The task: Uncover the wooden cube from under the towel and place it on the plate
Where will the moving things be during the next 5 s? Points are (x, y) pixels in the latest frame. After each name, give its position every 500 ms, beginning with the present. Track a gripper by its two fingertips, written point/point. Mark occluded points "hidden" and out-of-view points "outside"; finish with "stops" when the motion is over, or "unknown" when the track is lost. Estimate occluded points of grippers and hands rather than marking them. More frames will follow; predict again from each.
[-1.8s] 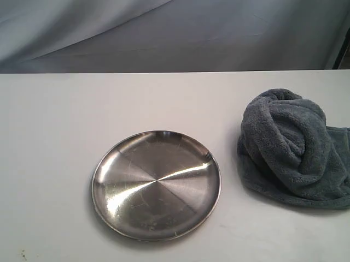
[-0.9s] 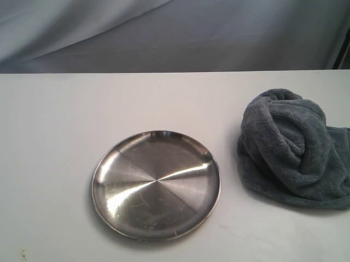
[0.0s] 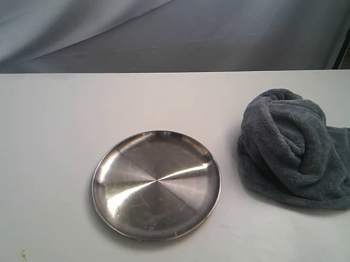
robot's right gripper: outside outside outside outside outside (326, 83)/(326, 83) (288, 97)/(288, 97) (318, 56)/(318, 56) (330, 104)/(330, 104) (260, 54)/(260, 54) (301, 46)/(301, 46)

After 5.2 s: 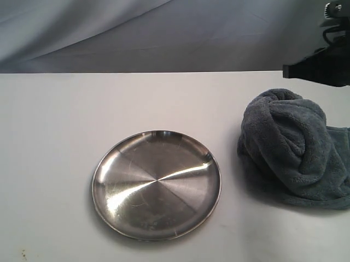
grey towel: (294, 150) (294, 150) (294, 150) (294, 150) (294, 150) (294, 150) (294, 150) (294, 150) (294, 150) (294, 149) (293, 125)
robot's right gripper: (308, 62)/(308, 62) (291, 81)/(291, 81) (299, 88)/(299, 88) (299, 97)/(301, 97) (275, 106)/(324, 89) (274, 106)/(323, 90) (273, 109)/(322, 93) (273, 112)/(321, 95) (240, 134)/(280, 112) (258, 123)/(261, 122) (273, 80)/(276, 79)

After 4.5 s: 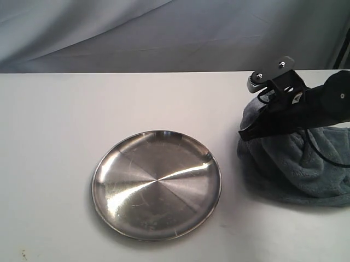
grey towel: (294, 149) (293, 125) (293, 101) (293, 77) (294, 67) (272, 68) (254, 90) (248, 110) stops
robot's right gripper: (258, 123)/(261, 122) (273, 80)/(276, 79) (296, 37)/(299, 35) outside outside outside (251, 58)/(254, 58) (241, 107)/(254, 102) (239, 110)/(272, 100) (248, 75)/(284, 56) (290, 66)/(291, 65)

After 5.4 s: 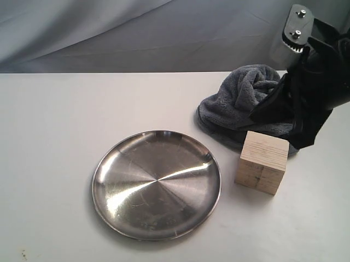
wooden cube: (262, 163) (262, 163) (262, 163) (262, 163) (262, 163) (262, 163) (262, 163) (261, 162) (251, 158) (222, 147) (191, 139)
robot's right gripper: (255, 117)/(255, 117) (257, 116)/(257, 116) (262, 161)/(280, 115) (257, 146)/(283, 103) (253, 153)/(279, 114) (255, 168)/(277, 130) (257, 171)/(276, 132) (257, 179)/(272, 147) (238, 154)/(257, 127) (207, 162)/(220, 125) (164, 132)/(187, 97)

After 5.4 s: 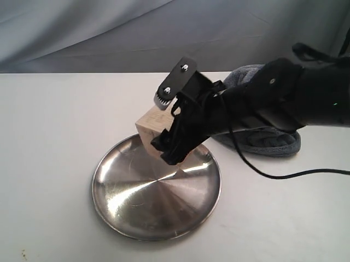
wooden cube: (166, 133) (164, 143) (163, 151) (163, 153) (164, 154) (165, 156) stops
robot's right gripper: (155, 144)/(179, 111) (149, 157)/(173, 126) (152, 157)/(176, 126) (151, 159)/(176, 129) (151, 158)/(176, 130) (154, 167)/(179, 139) (154, 167)/(178, 139) (148, 163)/(179, 128) (145, 93)/(186, 54) outside outside

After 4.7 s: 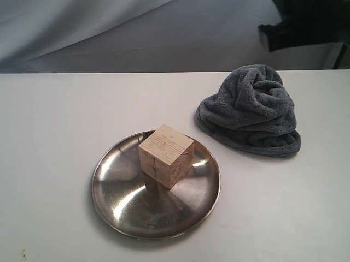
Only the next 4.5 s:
robot's right gripper: outside outside outside outside outside (318, 145)/(318, 145) (327, 204)/(327, 204) outside outside outside

